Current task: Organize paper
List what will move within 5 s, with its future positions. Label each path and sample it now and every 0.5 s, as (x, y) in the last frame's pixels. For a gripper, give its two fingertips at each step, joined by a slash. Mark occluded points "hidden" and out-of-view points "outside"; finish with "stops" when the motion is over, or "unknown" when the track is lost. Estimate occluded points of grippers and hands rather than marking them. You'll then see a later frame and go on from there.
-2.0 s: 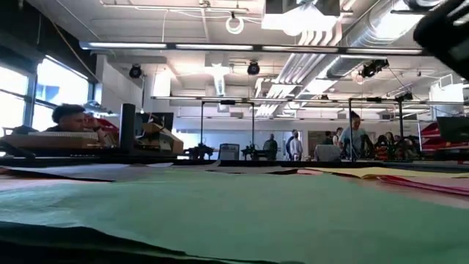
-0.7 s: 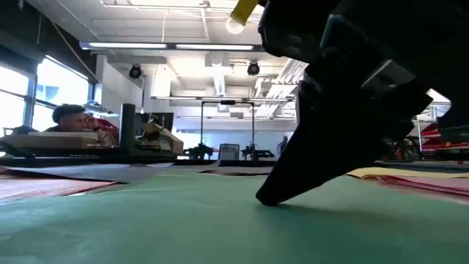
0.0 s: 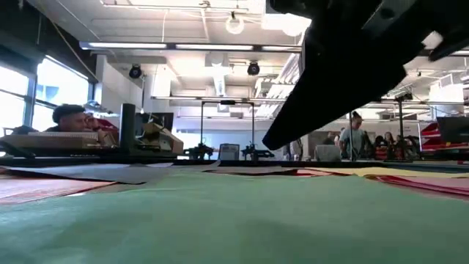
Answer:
black paper sheet: (248, 169) (248, 169) (248, 169) (248, 169) (248, 169) (248, 167) (250, 163) (249, 165) (250, 167) (258, 154) (269, 140)
left gripper: outside outside (48, 72)/(44, 75) (70, 76)/(65, 80) (115, 87)/(99, 89) (138, 102)/(102, 98) (138, 101)/(95, 96) (139, 101)/(94, 94) (143, 102)/(99, 93) (184, 102)/(172, 100) (243, 115)/(244, 111)
right gripper: (272, 149)/(264, 142) (261, 179)/(252, 172) (256, 171)/(248, 165) (278, 134)/(272, 129) (303, 153)/(296, 144) (291, 170)/(283, 157) (283, 160)/(279, 152) (281, 163)/(275, 159) (277, 162)/(271, 159) (292, 131)/(287, 127) (300, 97)/(296, 92)

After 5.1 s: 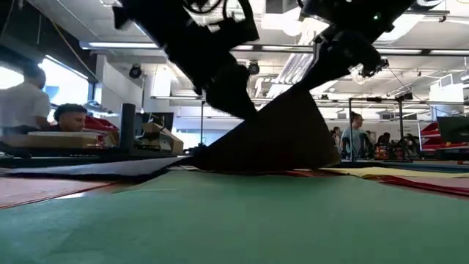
black paper sheet: (271, 137) (282, 128) (249, 109) (147, 116) (132, 119) (117, 123) (103, 126) (99, 138) (94, 150) (89, 162) (84, 171)
left gripper: (255, 119)/(258, 114) (267, 126)/(270, 119) (218, 99)/(222, 95) (99, 121)/(103, 117) (82, 126)/(86, 122) (65, 131)/(68, 127) (48, 136)/(51, 132) (50, 148)/(55, 144) (51, 157)/(59, 152) (51, 155)/(70, 144) (52, 154)/(79, 137)
right gripper: (301, 90)/(298, 86) (317, 76)/(314, 71) (348, 58)/(343, 54) (353, 52)/(347, 47) (352, 51)/(347, 45) (351, 49)/(346, 44) (350, 48)/(345, 43) (350, 48)/(345, 43) (350, 49)/(345, 44) (350, 54)/(345, 49) (344, 67)/(340, 61)

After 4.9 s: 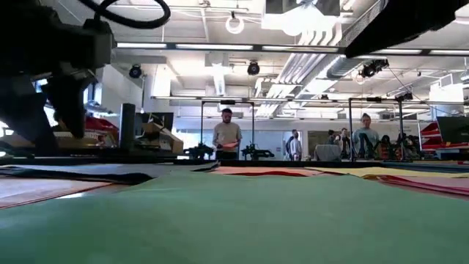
orange paper sheet: (262, 171) (262, 171) (262, 171) (261, 169) (260, 166) (258, 156) (257, 142) (261, 140) (259, 126) (156, 76) (64, 130)
left gripper: (51, 154)/(79, 137) (56, 153)/(79, 138) (61, 153)/(79, 139) (68, 150)/(82, 138) (107, 132)/(118, 124) (188, 109)/(194, 104) (244, 118)/(247, 113) (259, 136)/(261, 131) (254, 106)/(256, 103) (128, 37)/(132, 34) outside
right gripper: (350, 58)/(345, 53) (322, 103)/(317, 95) (295, 148)/(289, 137) (279, 174)/(273, 165) (282, 168)/(277, 164) (287, 141)/(283, 137) (292, 111)/(288, 108) (300, 110)/(295, 106) (334, 113)/(330, 108) (355, 90)/(350, 85) (342, 76)/(338, 71)

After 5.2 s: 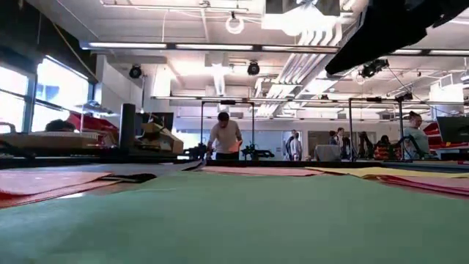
orange paper sheet: (33, 180) (26, 180) stops
pink paper sheet: (262, 172) (262, 172) (262, 172) (262, 172) (262, 172) (262, 172) (262, 172) (262, 172) (262, 172) (265, 170) (270, 166)
left gripper: outside outside outside outside outside outside (134, 105)/(138, 100) (218, 122)/(221, 119) (243, 155)/(246, 152) (239, 161)/(257, 158) (239, 164)/(255, 161)
right gripper: (330, 74)/(325, 69) (322, 76)/(318, 71) (315, 78)/(309, 73) (306, 100)/(301, 96) (309, 120)/(301, 114) (318, 165)/(303, 152) (306, 175)/(295, 161) (291, 175)/(284, 166) (285, 175)/(278, 172) (284, 169)/(281, 166) (280, 158)/(276, 155)

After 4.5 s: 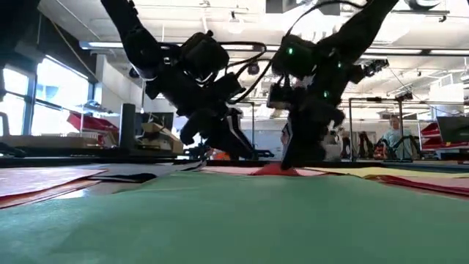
black paper sheet: (84, 171) (84, 171) (84, 171) (84, 171) (84, 171) (84, 171) (84, 171) (84, 171) (93, 166) (101, 161) (98, 164)
pink paper sheet: (265, 170) (270, 166) (274, 163) (273, 162) (271, 161) (270, 161) (269, 160) (261, 160) (256, 143) (259, 119) (315, 107)
left gripper: (239, 161)/(257, 158) (239, 164)/(255, 161) (238, 167)/(253, 164) (243, 169)/(254, 166) (250, 172)/(256, 169) (255, 175)/(257, 171) (255, 175)/(257, 171) (247, 174)/(249, 170) (237, 137)/(240, 133) (231, 98)/(235, 93) (287, 86)/(290, 80)
right gripper: (284, 169)/(281, 166) (280, 158)/(276, 155) (275, 147)/(271, 144) (276, 145)/(271, 140) (278, 146)/(272, 137) (276, 147)/(270, 135) (266, 152)/(264, 144) (265, 122)/(261, 118) (301, 105)/(295, 101) (331, 129)/(326, 123) outside

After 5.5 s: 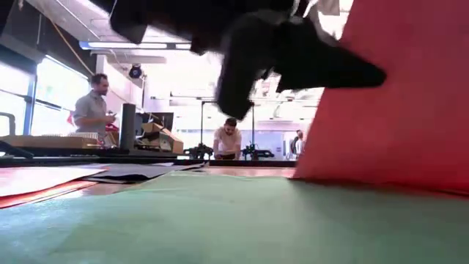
pink paper sheet: (407, 99) (436, 95) (451, 158) (447, 169) (443, 180) stops
left gripper: (383, 82)/(385, 76) (423, 76)/(426, 69) (468, 136)/(468, 128) outside outside outside outside outside outside outside outside

